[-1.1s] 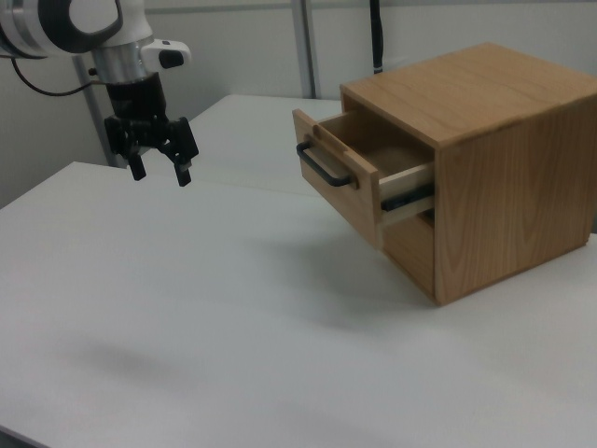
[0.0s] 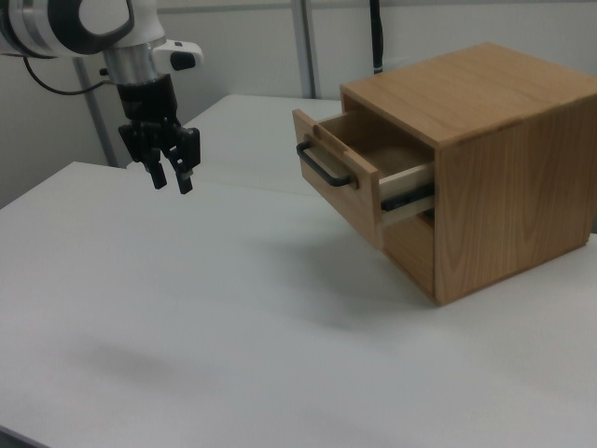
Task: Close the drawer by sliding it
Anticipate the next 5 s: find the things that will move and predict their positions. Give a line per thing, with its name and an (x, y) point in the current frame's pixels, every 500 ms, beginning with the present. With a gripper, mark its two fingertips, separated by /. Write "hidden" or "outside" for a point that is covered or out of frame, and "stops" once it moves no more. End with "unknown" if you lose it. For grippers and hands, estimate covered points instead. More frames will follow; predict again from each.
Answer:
wooden drawer with black handle: (375, 168) (375, 168) (375, 168) (376, 168) (378, 167) (396, 160) (418, 151) (433, 146) stops
gripper: (189, 191)/(163, 187) (191, 198)/(190, 198) (223, 205)/(223, 205) (278, 194)/(278, 194) (307, 188)/(307, 188) (351, 173)/(351, 173) (380, 167)/(380, 167) (380, 167)/(380, 167) (300, 181)/(299, 181) (215, 193)/(214, 193) (188, 205)/(184, 204)

